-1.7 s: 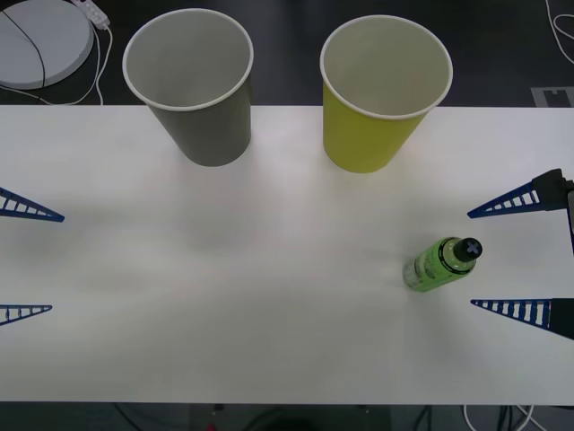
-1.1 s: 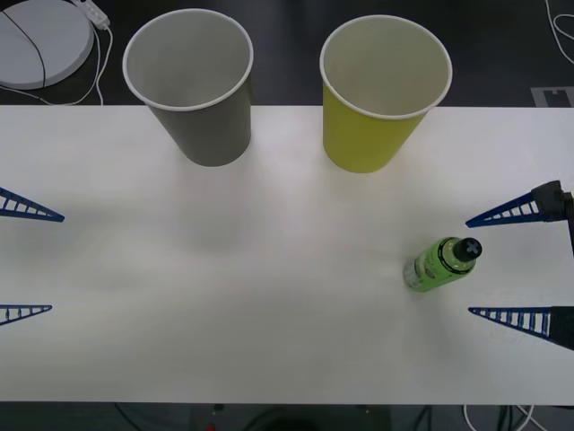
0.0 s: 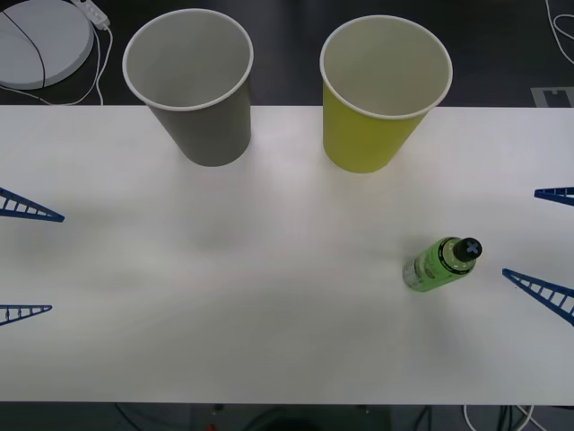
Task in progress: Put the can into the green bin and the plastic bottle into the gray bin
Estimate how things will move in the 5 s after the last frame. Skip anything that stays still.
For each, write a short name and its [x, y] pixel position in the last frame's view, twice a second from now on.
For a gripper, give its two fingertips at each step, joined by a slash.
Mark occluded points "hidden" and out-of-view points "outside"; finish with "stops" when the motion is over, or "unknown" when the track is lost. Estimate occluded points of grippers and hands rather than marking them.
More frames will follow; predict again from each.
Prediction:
robot's right gripper: [506, 271]/[535, 196] [571, 300]/outside outside [566, 352]/outside [519, 343]/[552, 292] [488, 323]/[524, 277] [459, 307]/[496, 263] [439, 292]/[475, 249] [421, 279]/[457, 235] [414, 274]/[447, 233] [424, 256]/[433, 246]

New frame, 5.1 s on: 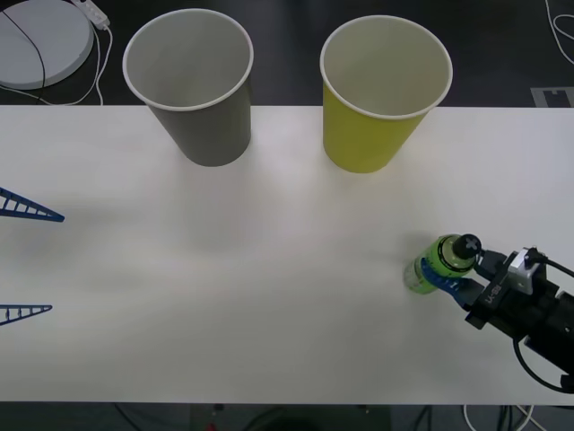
green plastic bottle: [440, 264] [450, 258] [455, 252] [449, 241] [439, 227] [426, 210] [395, 183] [344, 143] [296, 94] [262, 50] [237, 18]
robot's right gripper: [423, 255]/[432, 245] [424, 248]/[433, 237] [436, 244]/[444, 233] [428, 227]/[436, 217] [408, 217]/[417, 206] [399, 201]/[408, 189] [364, 176]/[373, 162] [310, 142]/[319, 129] [264, 91]/[273, 79] [230, 40]/[241, 29] [203, 2]/outside

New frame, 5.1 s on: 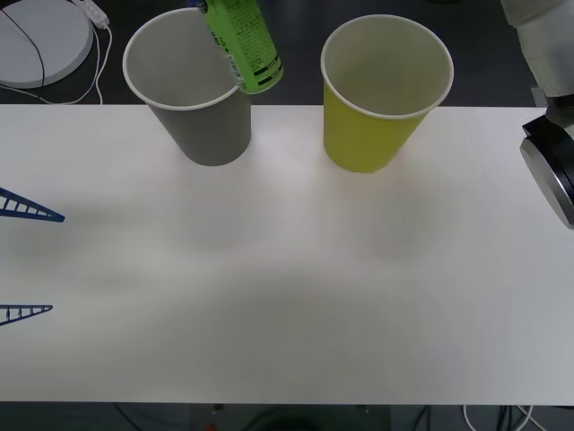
green plastic bottle: [229, 11] [208, 9] [188, 9] [178, 10] [182, 36] [194, 75] [199, 88] stops
robot's right gripper: outside outside outside outside outside [106, 2]/outside [114, 9]/outside [139, 19]/outside [179, 42]/outside [240, 90]/[271, 31] [298, 150]/[320, 83]

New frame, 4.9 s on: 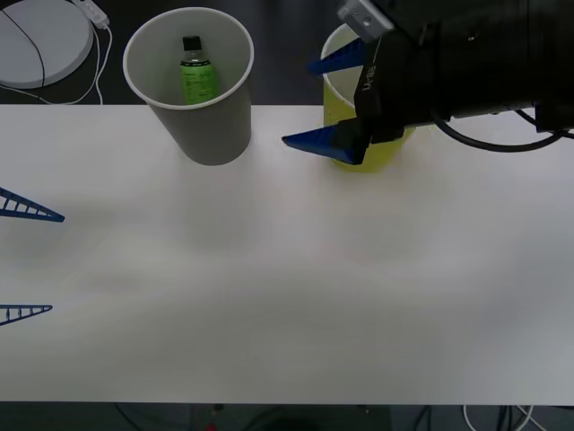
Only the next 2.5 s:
robot's right gripper: [290, 141]/[313, 76] [345, 193]/[357, 120] [402, 245]/[401, 166] [427, 296]/[419, 213] [431, 322]/[422, 236] [424, 302]/[421, 217]

